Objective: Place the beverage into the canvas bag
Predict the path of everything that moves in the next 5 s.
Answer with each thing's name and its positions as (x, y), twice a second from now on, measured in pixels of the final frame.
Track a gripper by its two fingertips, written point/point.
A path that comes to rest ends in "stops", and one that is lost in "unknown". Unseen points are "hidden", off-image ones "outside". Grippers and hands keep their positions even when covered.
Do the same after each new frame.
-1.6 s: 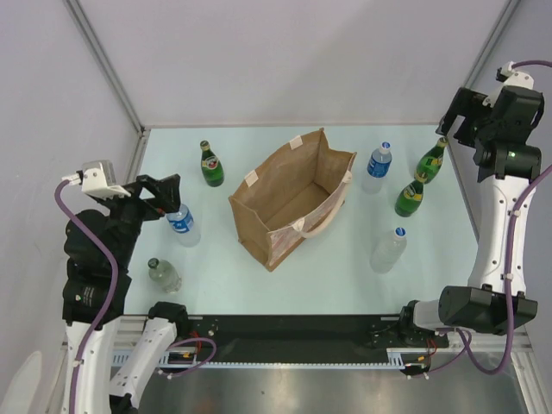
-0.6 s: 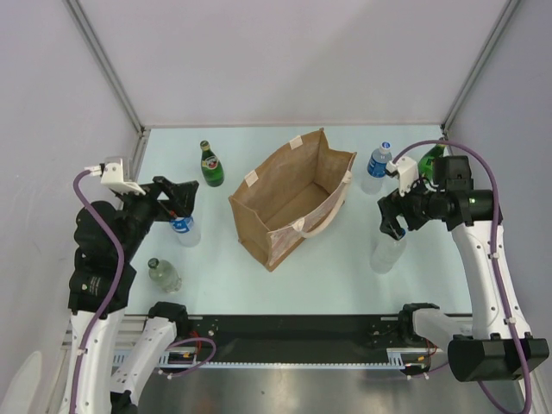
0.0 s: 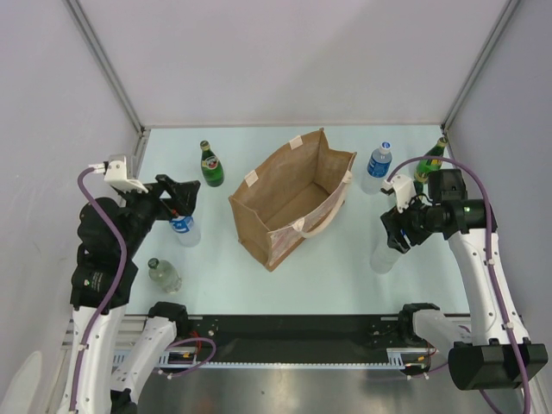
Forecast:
clear unlabelled water bottle: (388, 251) (372, 209) (356, 167) (329, 151) (314, 165) (309, 172) stops
robot's left gripper: (167, 182)/(198, 181) (168, 184)/(198, 182) (167, 183)/(198, 182) (166, 183)/(197, 181) (161, 184)/(193, 182) (162, 185)/(194, 182) (174, 177)/(204, 173) (163, 207)/(192, 195) (163, 217)/(184, 206) (166, 214)/(182, 207) (168, 210)/(181, 205)
robot's right gripper: (389, 244)/(404, 230) (394, 238)/(400, 233) (393, 162)/(401, 155) (339, 142)/(345, 132) (308, 154)/(313, 147) (304, 162)/(308, 156) (303, 152)/(314, 135) (321, 152)/(334, 132) (323, 162)/(335, 144) (328, 162)/(340, 144) (328, 164)/(340, 146)

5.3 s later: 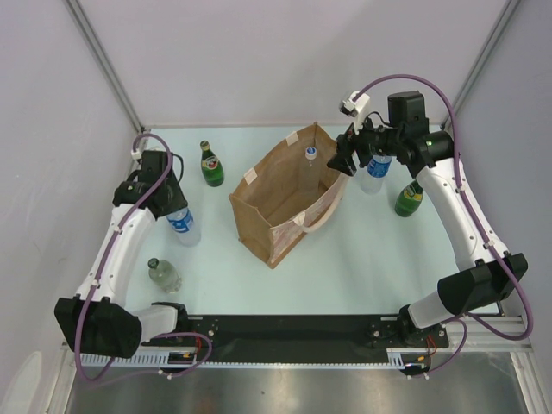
blue-label water bottle: (183, 224) (193, 196) (207, 159) (250, 144) (286, 161) (294, 176) (293, 181) (292, 186) stops
robot's left gripper: (169, 209)/(180, 205) (176, 186)/(187, 185) (189, 126)/(200, 128) (244, 104)/(255, 108) (289, 126)/(298, 131) (294, 161)/(302, 166) (295, 156)/(303, 161) (292, 159)/(303, 165) (276, 143)/(298, 153) (239, 125)/(272, 137) (207, 168)/(241, 175)
robot's right gripper: (328, 164)/(340, 146) (331, 162)/(343, 145) (333, 161)/(346, 144) (343, 159)/(357, 142) (352, 160)/(366, 144) (355, 161)/(370, 146) (357, 163)/(371, 149) (358, 165)/(372, 150) (359, 163)/(374, 151) (369, 147)/(387, 142) (374, 147)/(392, 143)

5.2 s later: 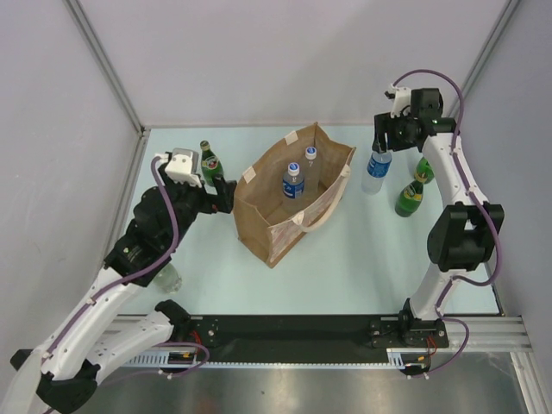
blue-label water bottle: (377, 169) (377, 169) (377, 169) (380, 160) (387, 103) (367, 106) (340, 124) (331, 152) (325, 169) (322, 182) (318, 186)
robot's left gripper: (201, 175)/(234, 180) (195, 181)/(229, 184) (195, 184)/(229, 187) (195, 187)/(228, 191) (193, 188)/(227, 191) (188, 190)/(222, 192) (186, 191)/(220, 193) stops
robot's right gripper: (374, 148)/(392, 144) (375, 152)/(390, 149) (381, 151)/(388, 149) (384, 142)/(392, 139) (398, 83)/(408, 78) (363, 82)/(371, 77) (347, 97)/(354, 90) (334, 127)/(340, 121) (325, 148)/(331, 142) (321, 166)/(325, 160) (319, 172)/(323, 166)

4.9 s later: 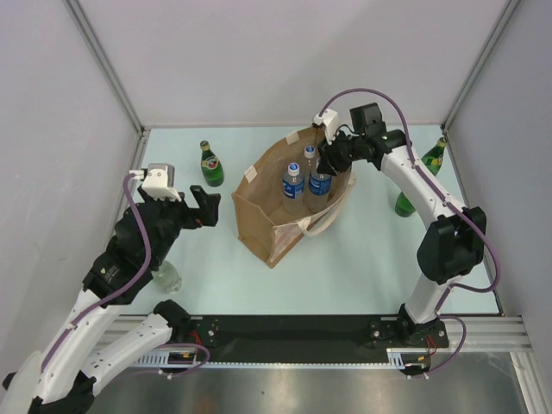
robot's left gripper: (185, 193)/(218, 194) (185, 193)/(219, 194) (189, 194)/(222, 194) (204, 189)/(236, 188) (208, 170)/(238, 166) (206, 160)/(235, 155) (206, 148)/(235, 145) (200, 148)/(225, 143) (199, 150)/(219, 146) (201, 147)/(215, 144) (204, 148)/(210, 147)
robot's right gripper: (320, 169)/(324, 164) (319, 176)/(325, 167) (321, 176)/(329, 163) (337, 157)/(348, 141) (376, 151)/(391, 139) (377, 153)/(391, 144) (373, 153)/(386, 145) (367, 156)/(379, 148) (362, 158)/(374, 150) stops

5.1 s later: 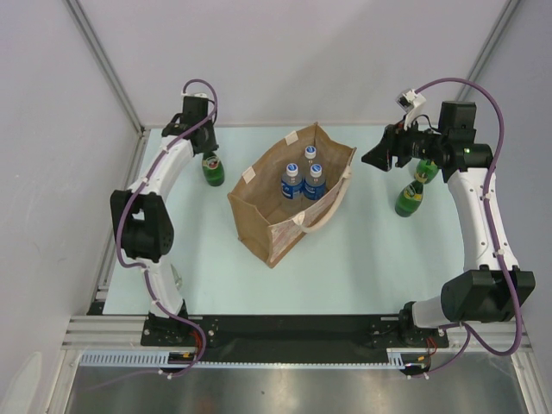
green glass bottle with red emblem: (212, 166) (210, 182) (216, 169) (234, 151) (265, 174) (267, 193) (269, 201) (272, 208) stops
robot's left gripper: (204, 148)/(211, 147) (201, 162)/(209, 162) (199, 146)/(208, 148) (224, 110)/(233, 114) (262, 141)/(270, 145) (266, 169)/(274, 173) (267, 176)/(274, 179) (271, 186)/(277, 189) (261, 173)/(281, 183) (242, 149)/(272, 160) (214, 163)/(246, 169)
robot's right gripper: (362, 158)/(374, 150) (362, 159)/(374, 150) (360, 160)/(371, 151) (360, 160)/(372, 151) (357, 169)/(368, 157) (334, 216)/(331, 186) (318, 222)/(309, 196) (312, 211)/(312, 211) (321, 205)/(319, 186) (363, 164)/(376, 148) (411, 161)/(433, 160)

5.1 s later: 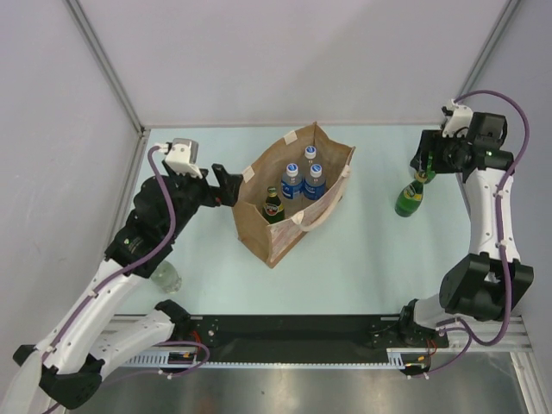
green glass bottle with yellow label: (411, 197) (411, 197) (410, 197) (405, 190) (385, 165) (343, 148) (299, 177) (298, 191) hidden hidden (295, 210)
robot's left gripper: (209, 170)/(240, 175) (200, 183)/(232, 185) (197, 186)/(229, 188) (195, 191)/(228, 193) (193, 197)/(226, 198) (202, 200)/(231, 197) (232, 212)/(257, 204) (247, 216)/(267, 209) (259, 210)/(261, 210) (254, 208)/(255, 208) (246, 201)/(253, 199)
robot's right gripper: (412, 164)/(435, 163) (411, 175)/(431, 177) (412, 181)/(424, 181) (408, 183)/(416, 182) (397, 138)/(405, 133) (338, 120)/(344, 113) (289, 151)/(293, 143) (289, 173)/(292, 165) (289, 190)/(292, 183) (290, 205)/(293, 198) (290, 211)/(293, 199)

